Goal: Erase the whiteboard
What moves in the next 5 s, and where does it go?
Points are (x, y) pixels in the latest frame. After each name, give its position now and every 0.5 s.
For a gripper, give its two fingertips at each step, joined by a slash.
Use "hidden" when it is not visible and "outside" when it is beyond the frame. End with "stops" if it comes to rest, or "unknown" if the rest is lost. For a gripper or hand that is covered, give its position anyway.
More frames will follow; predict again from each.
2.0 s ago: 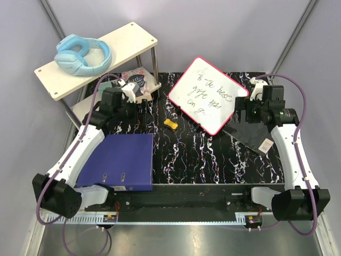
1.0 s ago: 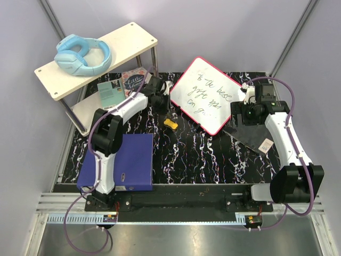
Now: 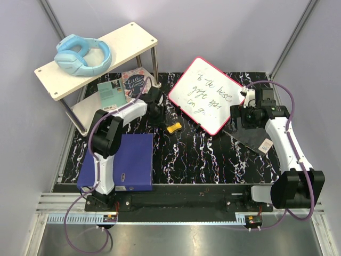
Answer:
yellow bone-shaped eraser: (174, 128) (174, 128) (174, 128) (175, 127) (174, 127) (174, 123) (177, 115) (182, 99) (184, 93) stops
robot's left gripper: (157, 127)/(166, 127) (166, 118)/(180, 124) (167, 121)/(178, 131) (170, 119)/(179, 128) (172, 122)/(179, 129) (174, 126)/(174, 126) (177, 115)/(178, 115) (182, 96)/(183, 96) (184, 92)/(186, 92) stops
robot's right gripper: (230, 127)/(248, 126) (230, 129)/(248, 127) (230, 129)/(248, 128) (230, 129)/(247, 128) (230, 130)/(247, 128) (232, 128)/(249, 126) (234, 108)/(251, 104) (252, 78)/(263, 78) (238, 92)/(243, 94) (238, 90)/(240, 91) (236, 90)/(237, 90)

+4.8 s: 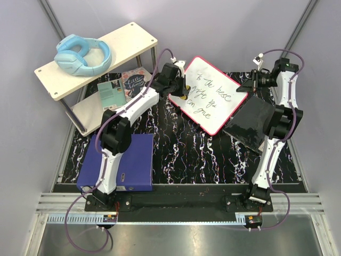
yellow bone-shaped eraser: (185, 93) (189, 93) (198, 93) (214, 101) (201, 97) (201, 100) (227, 109) (201, 92) (188, 80) (196, 77) (217, 90)
robot's left gripper: (185, 92)/(186, 92) (187, 92)/(189, 93) (193, 90)/(194, 90) (212, 101)/(213, 101) (181, 86)/(182, 86) (200, 101)/(201, 101) (225, 109)/(226, 110) (208, 98)/(209, 99) (186, 81)/(188, 81) (195, 76)/(196, 76) (216, 91)/(217, 92)

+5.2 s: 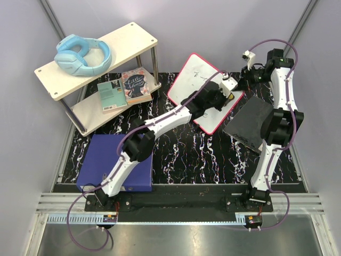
yellow bone-shaped eraser: (229, 99) (220, 94) (191, 79) (188, 75) (185, 68) (202, 73) (223, 86) (193, 71) (193, 66) (193, 75) (181, 90)
robot's left gripper: (227, 99)/(228, 100) (217, 94)/(218, 94) (189, 80)/(190, 80) (187, 77)/(188, 77) (184, 69)/(186, 69) (201, 73)/(202, 74) (223, 87)/(224, 88) (183, 69)/(184, 69) (194, 65)/(195, 65) (191, 72)/(193, 72) (178, 89)/(179, 89)

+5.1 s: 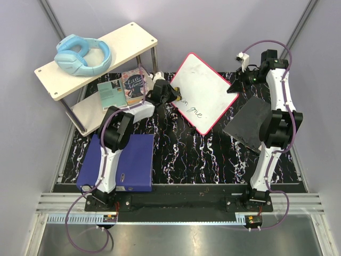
yellow bone-shaped eraser: (177, 94) (175, 98) (176, 93) (181, 93) (185, 101) (191, 108) (203, 120) (217, 136) (212, 136) (206, 124) (199, 114)
red-framed whiteboard: (201, 93) (201, 93) (202, 93) (202, 94) (202, 94) (202, 94) (199, 94) (195, 93) stops
robot's left gripper: (177, 94)/(178, 94) (173, 99)/(174, 99) (176, 89)/(177, 88) (181, 96)/(182, 96) (185, 103)/(186, 103) (190, 109)/(192, 110) (202, 117)/(203, 117) (212, 136)/(213, 137) (216, 141)/(217, 143) (198, 115)/(199, 115) (199, 115)/(201, 115)

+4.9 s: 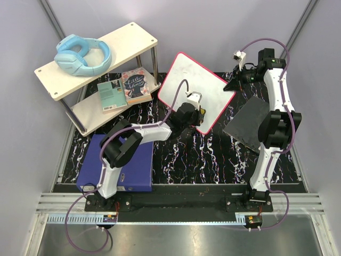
yellow bone-shaped eraser: (201, 115) (188, 113) (176, 102) (177, 95) (183, 96) (203, 112) (194, 111) (188, 110) (192, 114) (197, 123) (194, 130)
robot's left gripper: (200, 115)/(201, 115) (186, 111)/(188, 111) (176, 104)/(177, 103) (177, 90)/(178, 90) (181, 98)/(182, 98) (202, 113)/(204, 113) (193, 112)/(194, 112) (186, 107)/(187, 106) (193, 114)/(194, 114) (196, 122)/(198, 123) (194, 131)/(196, 131)

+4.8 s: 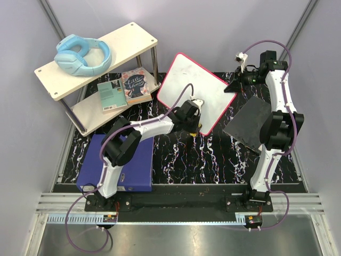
yellow bone-shaped eraser: (196, 131) (190, 130) (184, 108) (181, 82) (186, 64) (185, 72) (179, 100) (177, 106) (178, 113) (179, 118) (180, 123)
robot's left gripper: (195, 129)/(197, 130) (190, 128)/(191, 129) (184, 106)/(185, 107) (180, 82)/(181, 82) (186, 61)/(188, 61) (185, 73)/(186, 73) (179, 101)/(181, 101) (176, 105)/(178, 105) (176, 113)/(177, 113) (180, 118)/(181, 118) (178, 124)/(180, 124)
robot's right gripper: (225, 91)/(225, 90) (224, 91)/(224, 90) (224, 91)/(224, 90) (225, 91)/(226, 91) (225, 91)/(226, 91) (226, 92)/(226, 91) (224, 91)/(225, 91) (218, 100)/(220, 98) (219, 95)/(221, 92) (223, 96)/(223, 96) (222, 88)/(222, 88)

